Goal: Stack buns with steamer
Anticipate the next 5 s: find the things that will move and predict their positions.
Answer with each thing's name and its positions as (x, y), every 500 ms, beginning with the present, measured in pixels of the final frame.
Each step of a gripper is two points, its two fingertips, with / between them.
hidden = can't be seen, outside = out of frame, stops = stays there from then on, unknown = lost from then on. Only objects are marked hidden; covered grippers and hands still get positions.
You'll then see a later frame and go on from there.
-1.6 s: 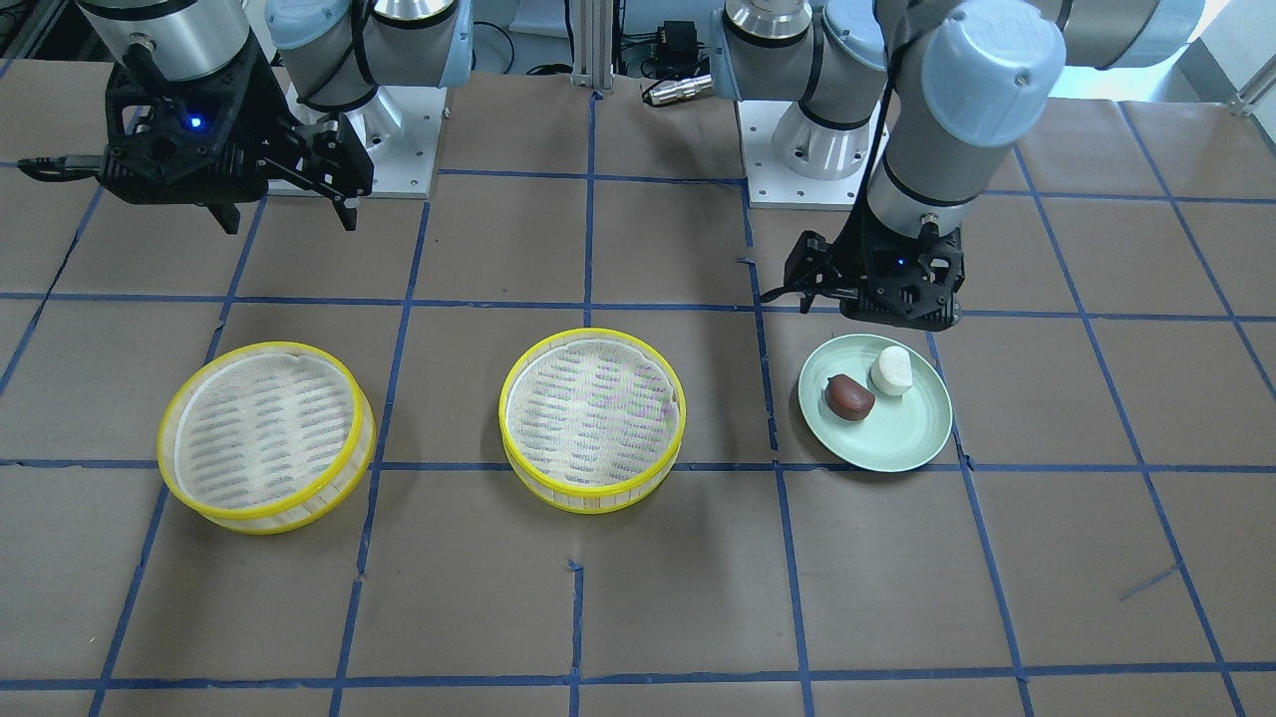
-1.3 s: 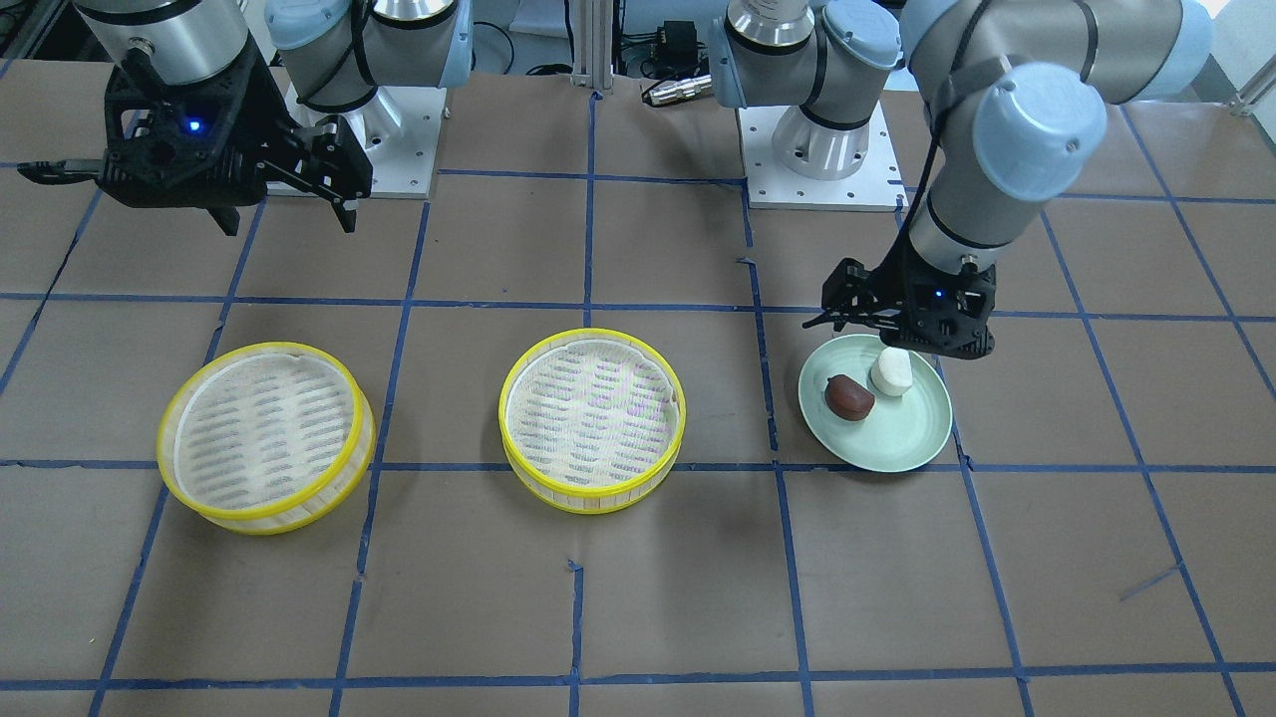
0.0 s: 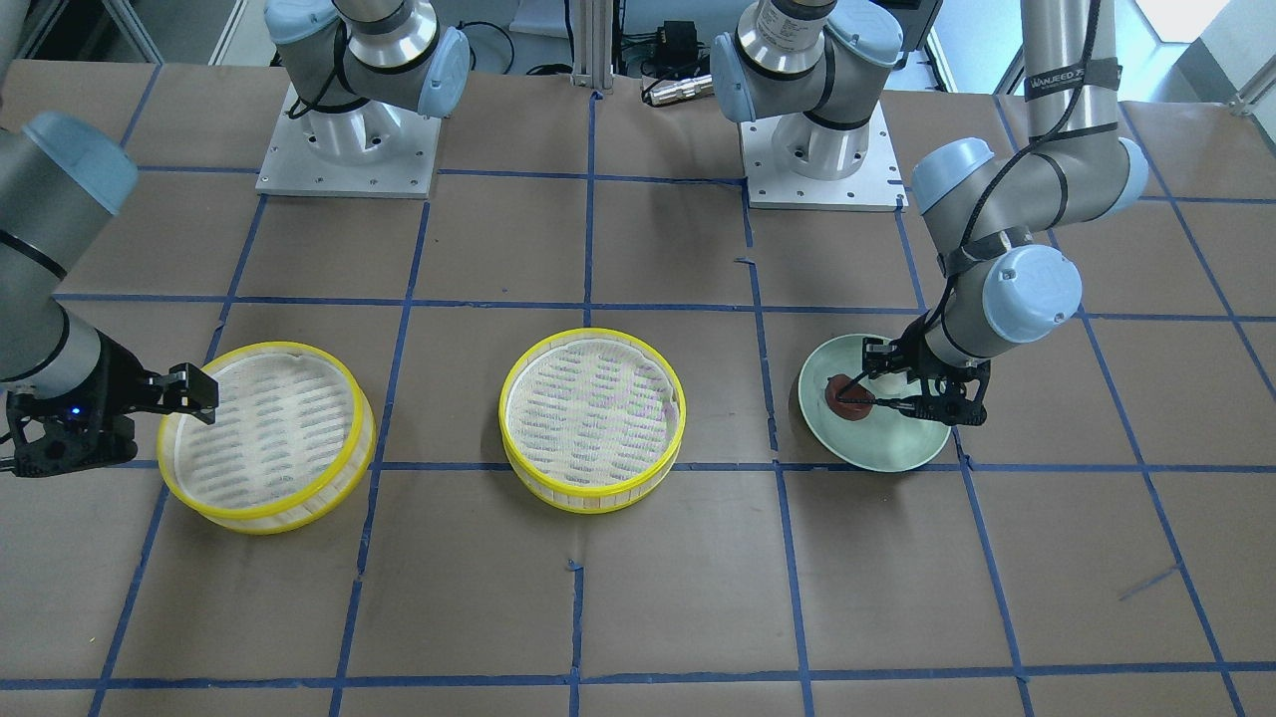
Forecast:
yellow-rimmed steamer basket: (265, 436) (252, 435) (240, 433) (229, 432) (293, 429) (356, 427) (419, 424) (475, 423) (565, 407) (596, 401) (592, 400)
robot's left gripper: (907, 378)/(867, 372) (893, 373)/(888, 372) (812, 348)/(807, 348) (639, 385)/(634, 386) (644, 394)/(598, 396) (675, 396)/(602, 397) (657, 390)/(583, 393) (760, 425)/(686, 420) (847, 417)/(779, 412) (866, 395)/(809, 392) (847, 396)/(837, 396)
robot's right gripper: (210, 414)/(130, 428) (201, 426)/(135, 436) (173, 433)/(165, 434) (124, 437)/(116, 438) (146, 434)/(138, 435) (280, 428)/(272, 429) (312, 424)/(304, 425) (366, 420)/(358, 420) (464, 397)/(457, 397) (500, 393)/(493, 393) (490, 393)/(483, 393)

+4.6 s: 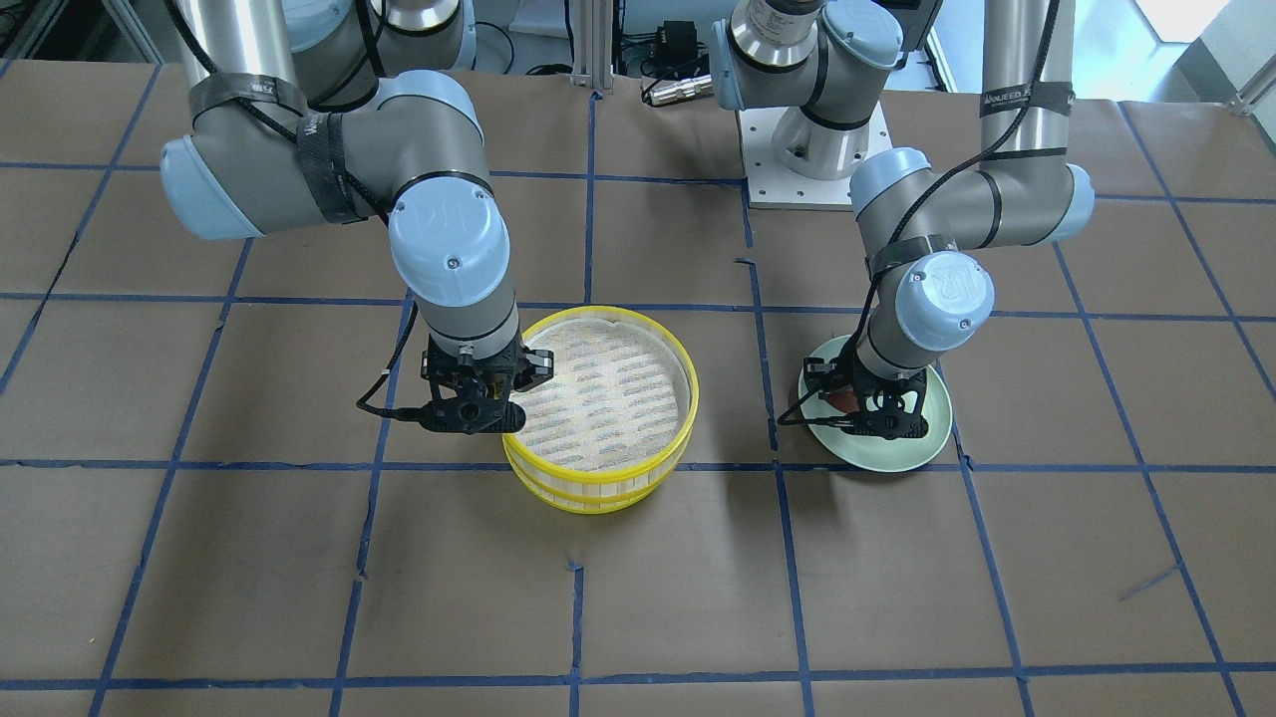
brown bun: (849, 396) hidden hidden (858, 345) (765, 364) (672, 384) (609, 414) (608, 438) (610, 436) stops
robot's left gripper: (861, 395)/(814, 392) (850, 396)/(841, 396) (875, 357)/(865, 356) (833, 339)/(823, 339) (746, 349)/(737, 348) (641, 360)/(631, 360) (613, 388)/(578, 388) (636, 384)/(561, 384) (747, 399)/(667, 389) (923, 308)/(831, 293) (950, 220)/(854, 208)
robot's right gripper: (499, 393)/(492, 393) (489, 393)/(482, 393) (494, 390)/(488, 390) (500, 387)/(483, 386) (510, 390)/(439, 388) (394, 368)/(301, 358) (358, 257)/(258, 245) (367, 239)/(266, 229) stops

